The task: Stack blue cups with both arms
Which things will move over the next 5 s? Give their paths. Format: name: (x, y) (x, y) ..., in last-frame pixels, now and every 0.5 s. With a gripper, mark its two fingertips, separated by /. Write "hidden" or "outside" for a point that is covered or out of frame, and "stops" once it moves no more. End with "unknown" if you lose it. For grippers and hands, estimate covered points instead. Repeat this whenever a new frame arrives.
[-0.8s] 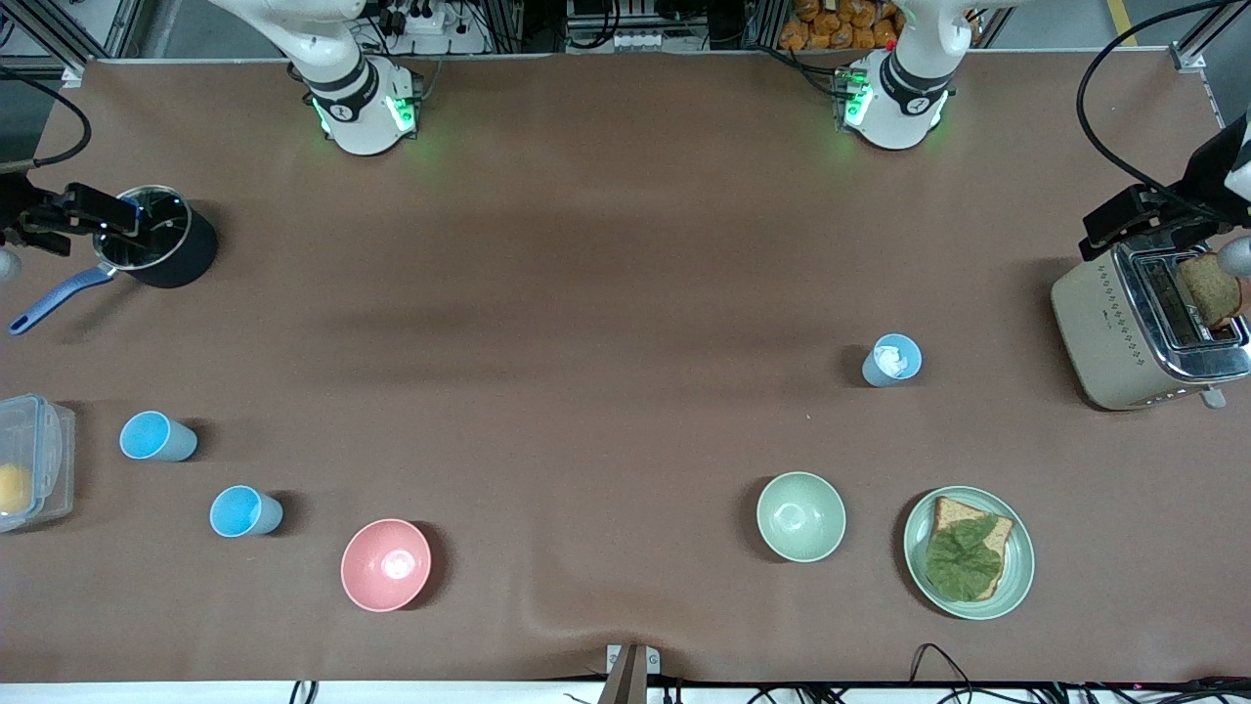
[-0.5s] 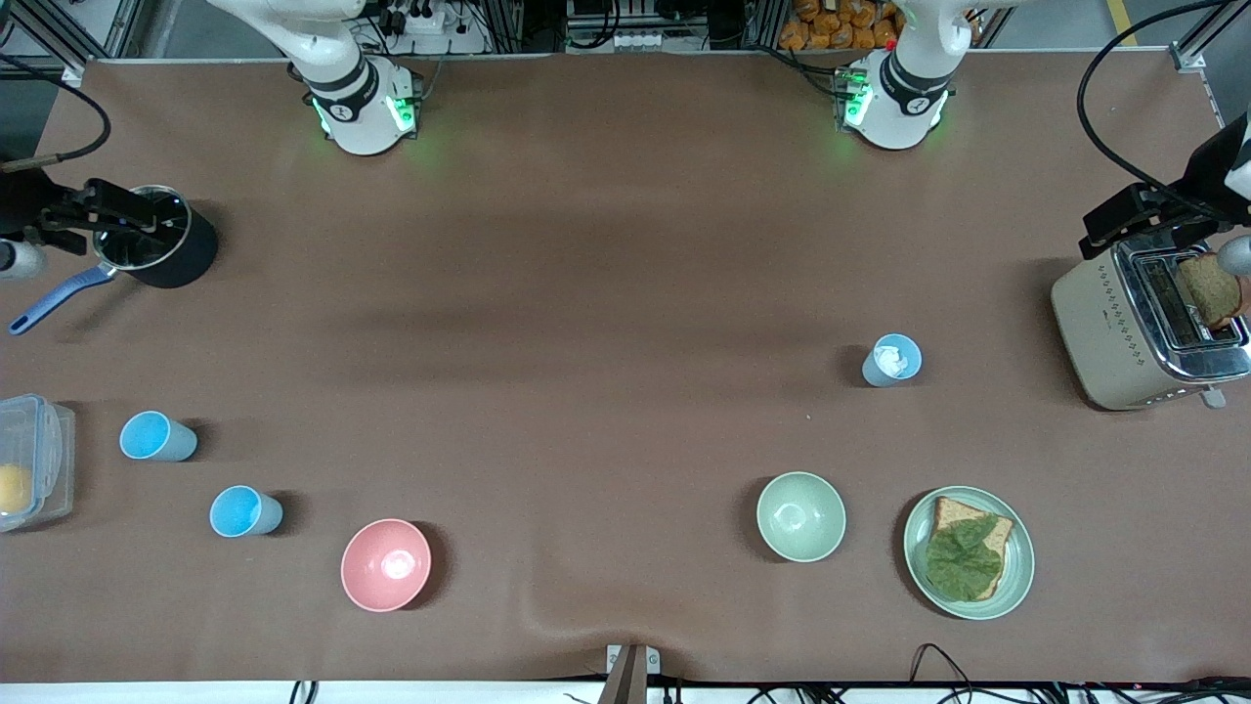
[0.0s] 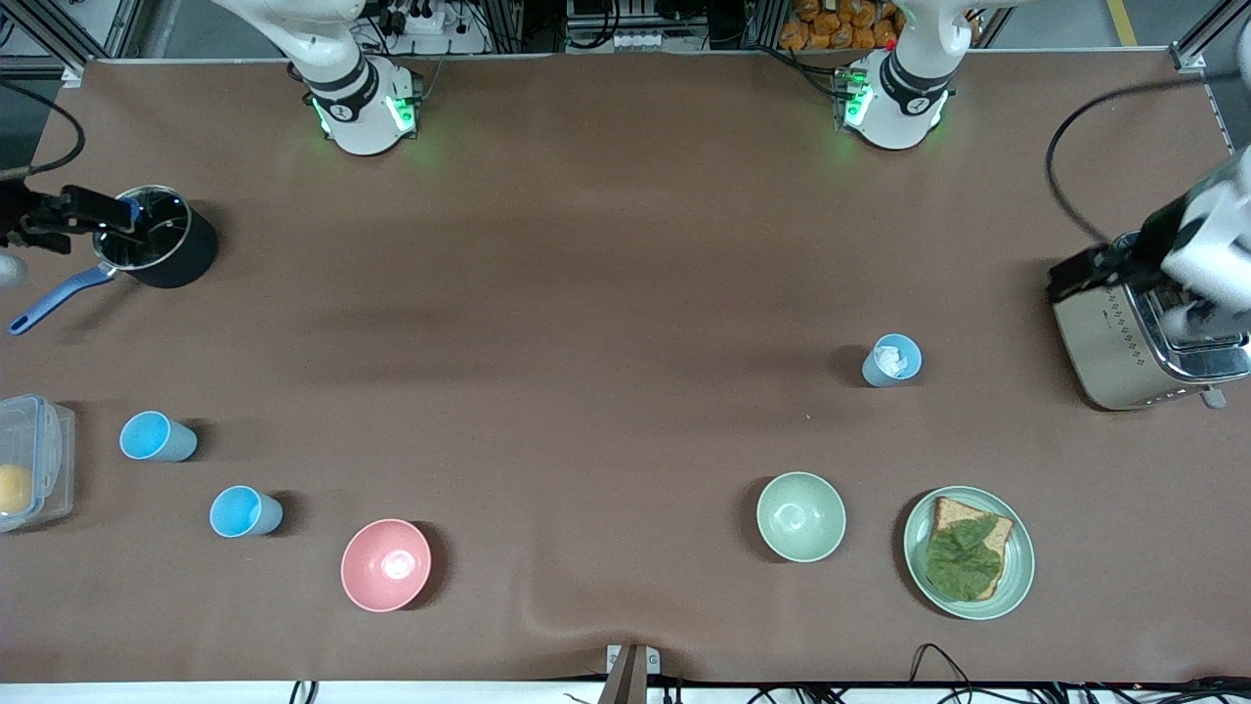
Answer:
pale blue cup with white inside: (891, 360) (891, 360) (891, 360) (891, 360) (887, 361) (749, 322) (618, 286) (601, 290) stops
robot's left gripper: (1053, 297)/(1129, 288) (938, 373)/(995, 368) (911, 360)/(963, 356) (905, 357)/(938, 354) (905, 361)/(907, 361) (782, 336)/(784, 336) (632, 276)/(634, 275) (608, 288)/(616, 285) (630, 296)/(678, 277) (823, 299)/(894, 285) (940, 298)/(1016, 283)
robot's right gripper: (75, 247)/(145, 236) (116, 350)/(172, 338) (145, 433)/(204, 416) (143, 452)/(202, 433) (143, 445)/(198, 424) (164, 446)/(187, 432) (177, 440)/(179, 439) (247, 413)/(249, 412) (373, 387)/(375, 386) (530, 324)/(532, 323) (609, 252)/(611, 252)

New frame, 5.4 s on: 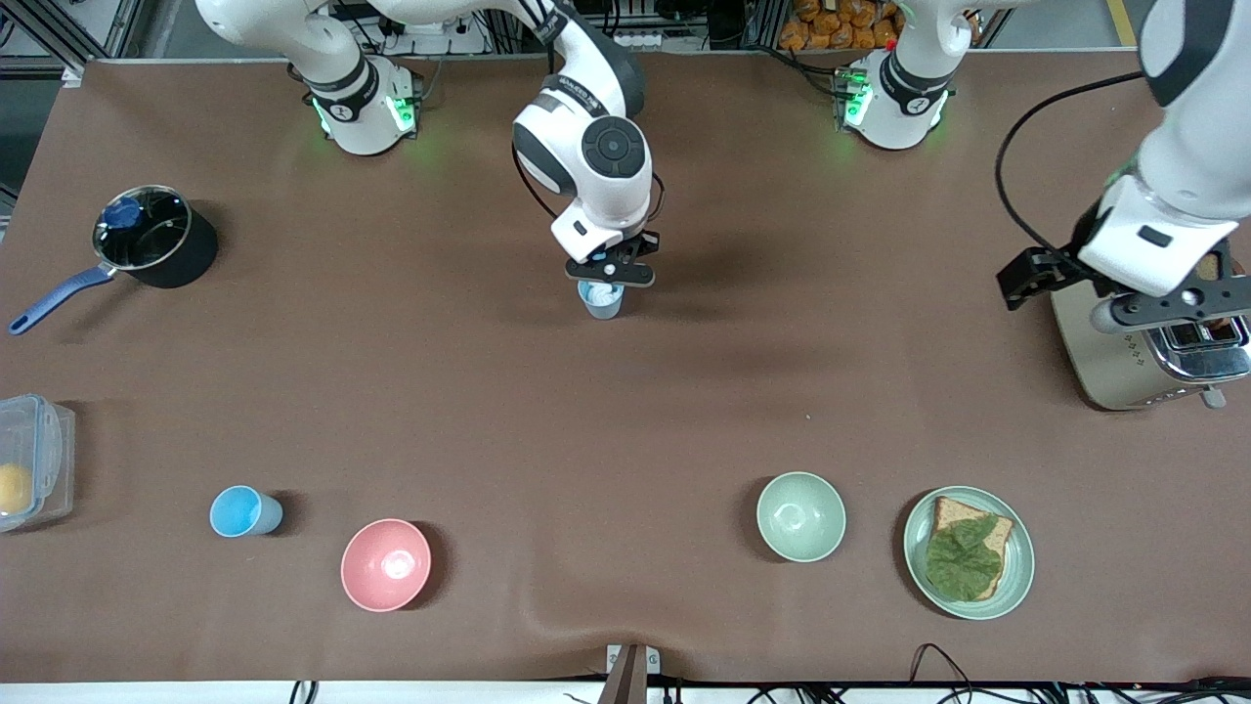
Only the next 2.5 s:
robot's left gripper: (1012, 303)/(1092, 290) (1060, 292)/(1143, 280) (1053, 287)/(1135, 276) (1055, 283)/(1136, 271) (1057, 270)/(1139, 258) (1063, 263)/(1145, 252)
robot's right gripper: (616, 255)/(618, 256) (615, 273)/(617, 273) (608, 282)/(623, 283) (495, 298)/(554, 300) (292, 317)/(356, 316) (143, 300)/(212, 293)

